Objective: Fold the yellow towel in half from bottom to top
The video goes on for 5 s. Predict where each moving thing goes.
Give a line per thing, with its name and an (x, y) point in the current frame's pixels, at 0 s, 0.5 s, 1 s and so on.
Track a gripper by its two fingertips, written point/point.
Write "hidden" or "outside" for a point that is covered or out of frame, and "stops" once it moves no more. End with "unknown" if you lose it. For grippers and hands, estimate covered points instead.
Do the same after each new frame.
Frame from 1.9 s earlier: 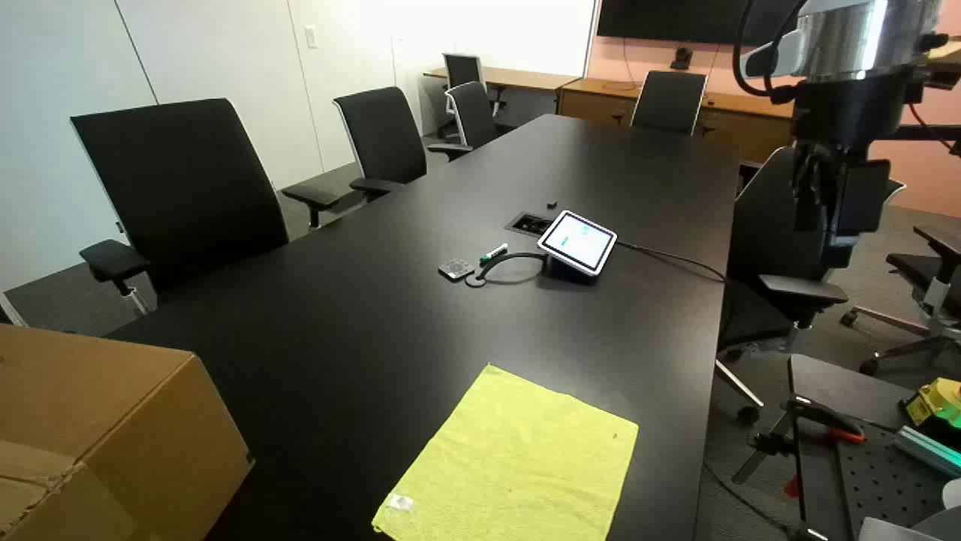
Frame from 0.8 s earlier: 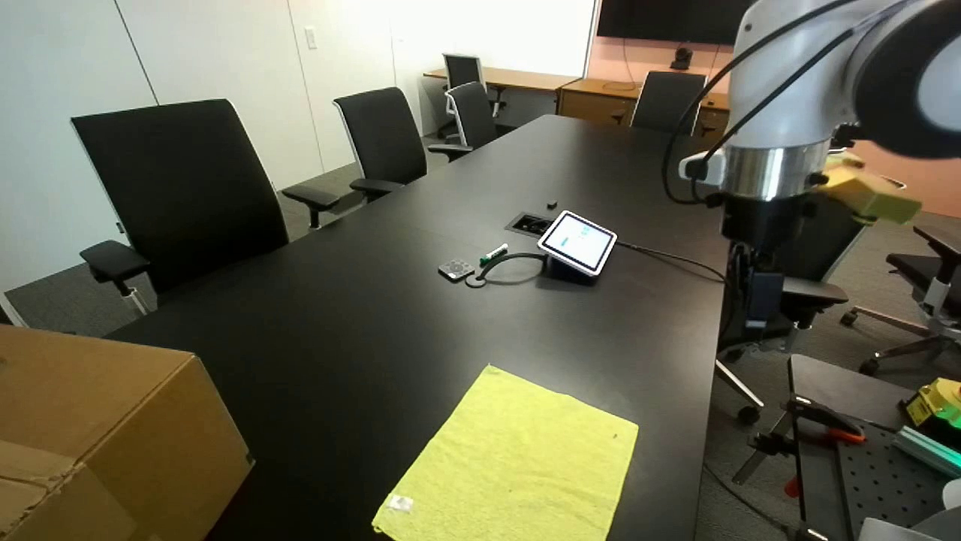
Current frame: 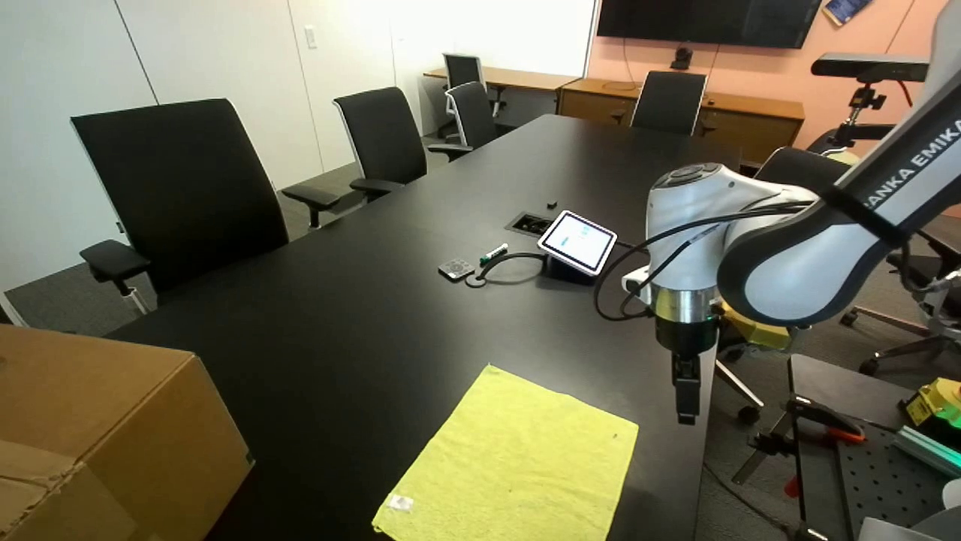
gripper: (682, 377)/(686, 419) (665, 389)/(664, 430) (653, 415)/(649, 456) (637, 432)/(626, 473) (634, 428)/(618, 467) (631, 431)/(616, 468) (629, 420)/(613, 455) (621, 424)/(605, 459) (616, 433)/(605, 459) (609, 446)/(607, 451) (608, 448)/(606, 451)

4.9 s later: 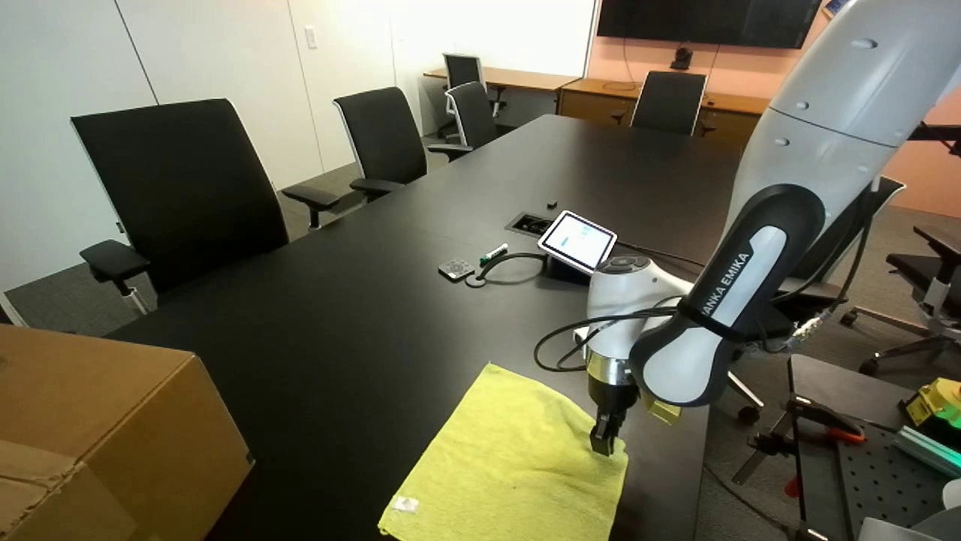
yellow towel: (518, 478) (511, 475) (503, 472) (490, 462) (477, 453) stops
gripper: (608, 448)/(607, 452) (594, 440)/(592, 444) (559, 415)/(556, 417) (525, 388)/(522, 391) (504, 376)/(501, 378) (496, 362)/(488, 368) (501, 366)/(476, 385) (534, 413)/(510, 446) (547, 445)/(528, 487) (545, 467)/(525, 512) (538, 465)/(516, 511)

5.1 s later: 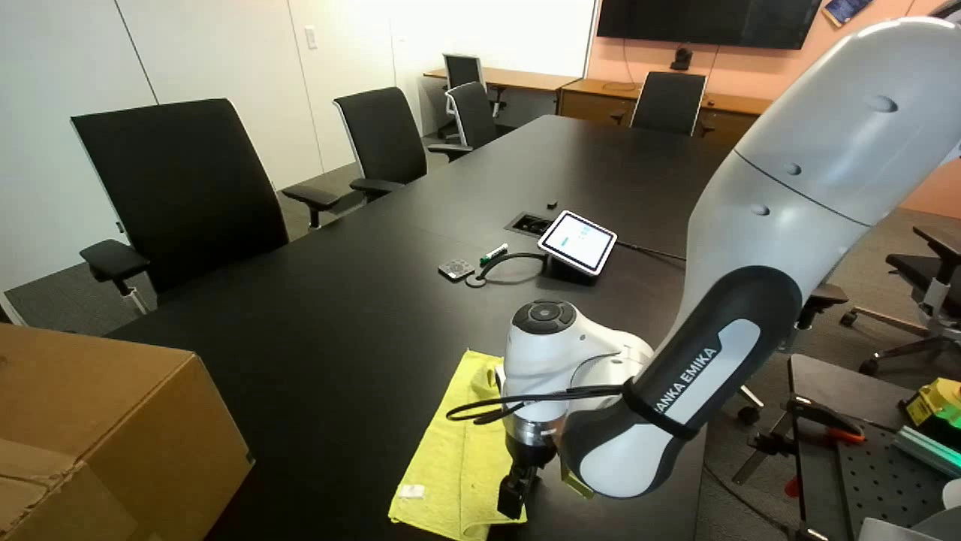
yellow towel: (471, 451) (471, 451) (471, 451) (471, 451) (471, 451) (470, 450) (467, 448) (464, 448) (461, 449) (455, 447) (449, 445)
gripper: (537, 465)/(515, 511) (532, 464)/(513, 514) (523, 462)/(507, 515) (521, 469)/(507, 514) (516, 476)/(511, 490) (512, 487)/(511, 491) (496, 470)/(495, 472) (468, 455)/(467, 457) (454, 483)/(453, 485) (441, 493)/(440, 495) (418, 469)/(416, 472)

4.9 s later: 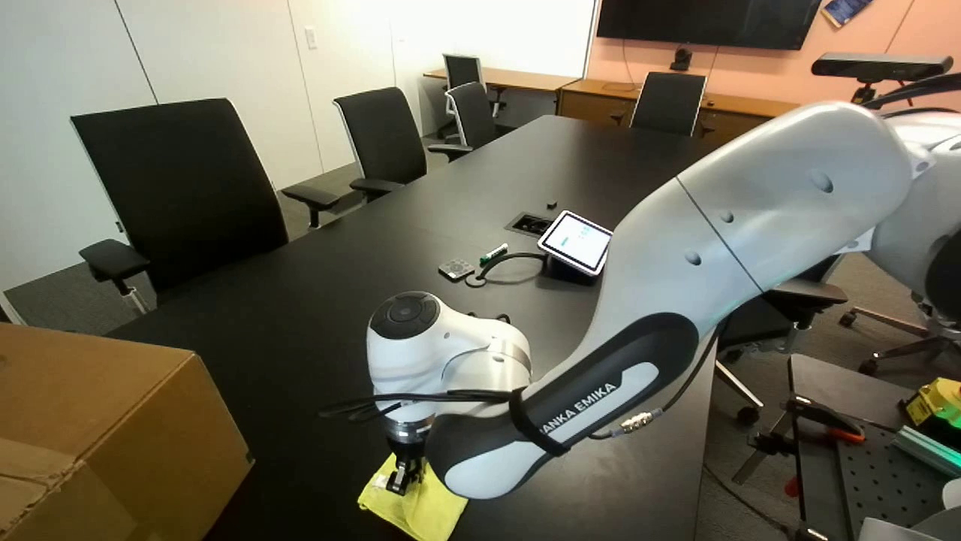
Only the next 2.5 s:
gripper: (420, 473)/(419, 475) (409, 432)/(395, 456) (429, 389)/(400, 431) (502, 357)/(481, 403) (563, 319)/(546, 363) (628, 291)/(619, 332)

